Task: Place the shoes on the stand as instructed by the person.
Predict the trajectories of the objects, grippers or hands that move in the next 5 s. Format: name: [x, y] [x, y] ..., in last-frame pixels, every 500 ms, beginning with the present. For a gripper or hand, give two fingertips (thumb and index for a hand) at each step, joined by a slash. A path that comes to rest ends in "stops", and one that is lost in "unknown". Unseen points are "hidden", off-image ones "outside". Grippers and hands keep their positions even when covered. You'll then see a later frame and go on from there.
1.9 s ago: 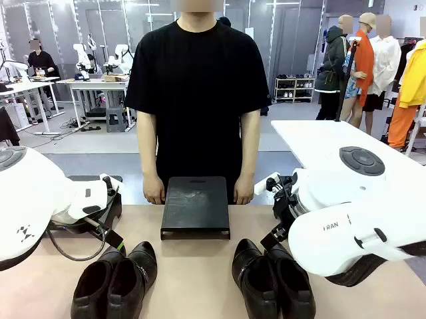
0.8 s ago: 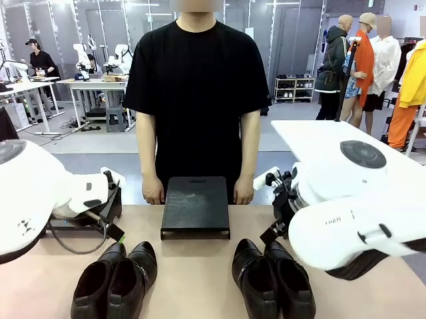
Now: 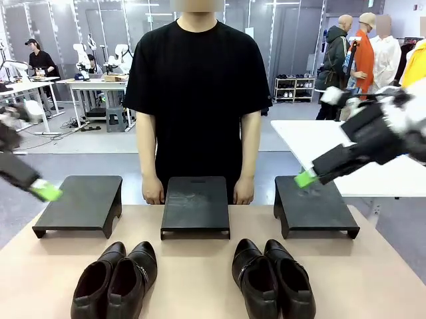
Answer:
hand on the left: [163, 200]/[158, 204] [163, 201]/[158, 204] [164, 201]/[159, 205] [165, 201]/[161, 205] [168, 195]/[163, 200] [157, 172]/[151, 176] [126, 128]/[118, 127] [115, 140]/[104, 148] [117, 159]/[104, 175] [122, 156]/[108, 171] [128, 150]/[111, 166]
hand on the right: [234, 200]/[239, 204] [235, 201]/[239, 204] [236, 201]/[240, 205] [240, 201]/[243, 205] [250, 202]/[255, 206] [257, 202]/[262, 207] [239, 201]/[244, 206] [234, 197]/[238, 203] [236, 196]/[240, 202] [239, 199]/[243, 204] [248, 201]/[253, 205]
robot's left gripper: [49, 198]/[45, 199] outside outside outside outside outside outside outside outside outside outside
robot's right gripper: [323, 182]/[304, 181] outside/[425, 180] outside outside stops

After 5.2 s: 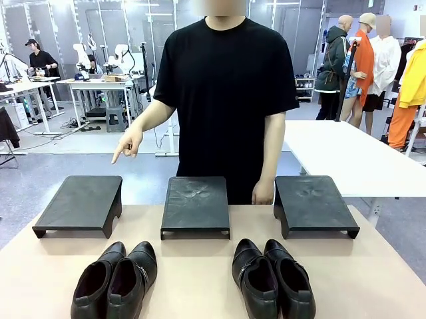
pair of black leather shoes: [114, 282] [114, 282] [114, 282] [114, 282] [114, 282] [114, 282] [114, 281] [108, 271] [75, 237] [50, 217] [49, 214]
robot's left gripper: outside [81, 231]/[62, 244] [111, 269]/[81, 268] [123, 280]/[90, 273] [123, 293]/[95, 291] [122, 300]/[107, 299] [115, 300]/[111, 300] [109, 288]/[106, 288] [57, 240]/[54, 240] [33, 227]/[30, 227] [34, 226]/[30, 226]

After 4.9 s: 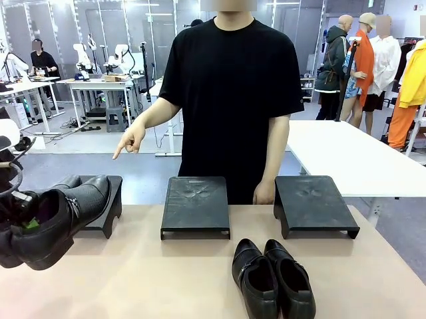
pair of black leather shoes: [49, 221] [52, 185] [68, 174] [74, 176] [77, 180] [81, 182] [83, 184] stops
hand on the left: [132, 145]/[113, 159] [132, 143]/[113, 157] [134, 139]/[115, 153] [136, 135]/[117, 148] [134, 135]/[115, 147] [133, 135]/[112, 148] stops
robot's left gripper: [33, 231]/[30, 231] [45, 193]/[42, 193] [63, 179]/[60, 179] [70, 184]/[67, 184] [71, 189]/[68, 189] [77, 191]/[74, 191] [80, 192]/[75, 192] [86, 188]/[66, 187] [86, 186]/[60, 186] stops

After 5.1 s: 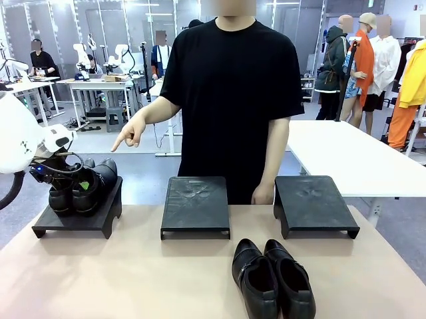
hand on the left: [132, 138]/[111, 151] [138, 148]/[124, 160] [151, 167]/[145, 177] [168, 192]/[165, 197] [168, 199]/[165, 203] [164, 200]/[160, 205] [158, 201]/[154, 206] [165, 201]/[160, 206] [157, 202]/[152, 207] [156, 202]/[151, 206] [162, 200]/[158, 205]
hand on the right: [252, 202]/[257, 207] [253, 202]/[257, 206] [252, 201]/[257, 205] [249, 200]/[253, 204] [244, 200]/[247, 204] [244, 191]/[248, 195] [254, 169]/[260, 173] [278, 88]/[297, 86] [265, 153]/[283, 168] [265, 149]/[283, 165] [264, 145]/[282, 161]
robot's left gripper: [86, 188]/[60, 187] [86, 187]/[60, 187] [48, 174]/[25, 182] outside outside stops

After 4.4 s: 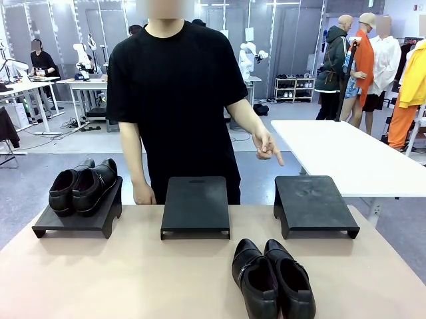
pair of black leather shoes: [274, 280] [274, 280] [274, 280] [274, 280] [274, 280] [274, 280] [274, 280] [274, 280] [272, 279] [313, 223] [345, 196]
hand on the left: [155, 202]/[150, 207] [161, 200]/[156, 205] [167, 198]/[163, 203] [177, 195]/[173, 201] [188, 192]/[183, 198] [191, 190]/[186, 197] [181, 191]/[175, 198] [174, 193]/[168, 200] stops
hand on the right: [265, 150]/[283, 165] [264, 146]/[282, 162] [263, 142]/[282, 159] [265, 140]/[283, 157] [268, 138]/[285, 156] [268, 137]/[284, 155] [265, 138]/[281, 157] [262, 141]/[277, 159] [260, 141]/[277, 159] [259, 138]/[278, 155] [259, 137]/[278, 154]
robot's right gripper: outside outside [372, 219]/[345, 199] [320, 238]/[284, 229] [301, 258]/[265, 253] [294, 273]/[259, 272] [281, 289]/[268, 289] [275, 298]/[274, 298] [277, 290]/[274, 291] [315, 239]/[312, 239] [355, 203]/[351, 203]

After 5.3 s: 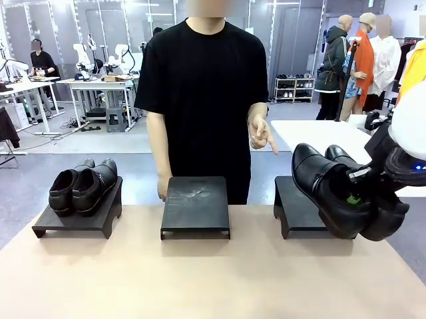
pair of black leather shoes: [349, 193] [350, 195] [334, 186] [321, 180] [317, 187] [313, 194] stops
hand on the left: [172, 196]/[166, 202] [172, 196]/[166, 202] [172, 196]/[166, 202] [172, 196]/[166, 202] [172, 196]/[166, 202] [172, 196]/[166, 202] [172, 196]/[167, 202] [173, 195]/[168, 201] [178, 194]/[171, 200] [185, 192]/[179, 198] [192, 190]/[187, 197]
hand on the right: [258, 136]/[277, 154] [258, 136]/[276, 153] [258, 134]/[277, 151] [258, 134]/[277, 150] [258, 135]/[277, 151] [258, 135]/[277, 151] [258, 136]/[278, 153] [260, 138]/[279, 154] [261, 139]/[280, 156] [261, 163]/[272, 172] [264, 187]/[269, 191]
robot's right gripper: [356, 204]/[352, 204] [355, 205]/[352, 205] [339, 187]/[336, 187] [324, 189]/[322, 189] [319, 194]/[316, 194] [322, 200]/[312, 200] [330, 197]/[306, 196] [336, 186]/[309, 185] [331, 192]/[308, 192] stops

